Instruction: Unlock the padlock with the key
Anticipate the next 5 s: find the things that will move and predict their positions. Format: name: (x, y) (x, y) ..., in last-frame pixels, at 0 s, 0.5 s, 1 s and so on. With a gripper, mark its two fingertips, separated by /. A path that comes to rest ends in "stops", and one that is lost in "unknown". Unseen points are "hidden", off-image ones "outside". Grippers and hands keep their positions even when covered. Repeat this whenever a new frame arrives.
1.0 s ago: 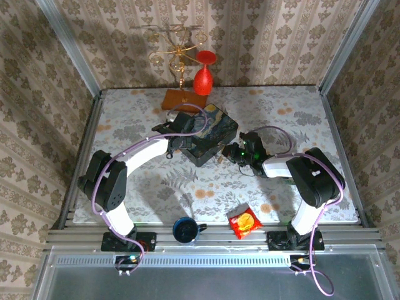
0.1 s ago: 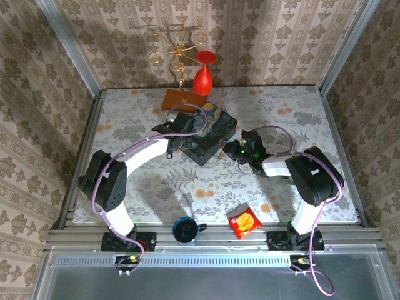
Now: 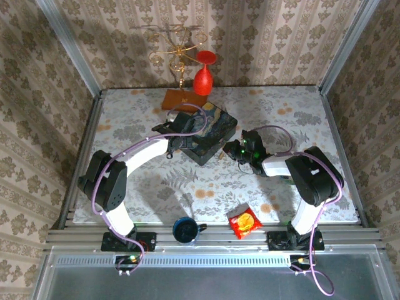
Starry Night painted box: (208, 133) (208, 133) (207, 133) (205, 133) (201, 133) (191, 134) (193, 133) (199, 132) stops
small brass padlock: (221, 154) (223, 151) (226, 147) (231, 143) (235, 142) (242, 148) (254, 160) (255, 159) (252, 153) (249, 146) (252, 147)
robot's left gripper: (161, 139)/(183, 139) (162, 139)/(183, 139) (162, 139)/(183, 139) (162, 139)/(183, 139) (157, 139)/(175, 137) (145, 139)/(159, 134) (152, 131)/(167, 127) (161, 127)/(176, 123) (145, 125)/(166, 118) (134, 142)/(155, 133) (128, 147)/(149, 138)
robot's right gripper: (225, 147)/(225, 147) (226, 145)/(226, 145) (229, 140)/(229, 141) (230, 140)/(230, 140) (238, 137)/(238, 137) (245, 143)/(245, 144) (258, 153)/(258, 153) (258, 151)/(258, 151) (253, 144)/(253, 144) (249, 140)/(249, 140) (251, 142)/(251, 142)

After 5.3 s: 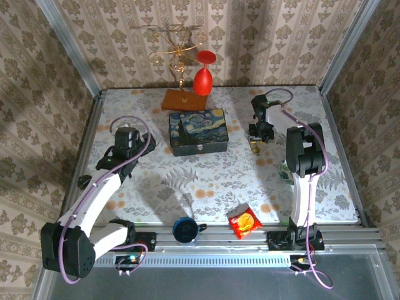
robot's left gripper: (127, 148)/(148, 138) (126, 148)/(147, 138) (123, 149)/(145, 141) (121, 144)/(145, 142) (115, 139)/(138, 139) (122, 147)/(143, 148) (125, 138)/(146, 140) stops
robot's right gripper: (254, 142)/(259, 142) (255, 138)/(264, 139) (268, 138)/(283, 140) (276, 149)/(300, 151) (278, 144)/(302, 145) (277, 140)/(301, 141) (272, 142)/(295, 143) (273, 142)/(295, 144) (267, 136)/(288, 136) (270, 137)/(292, 139) (271, 137)/(293, 139)

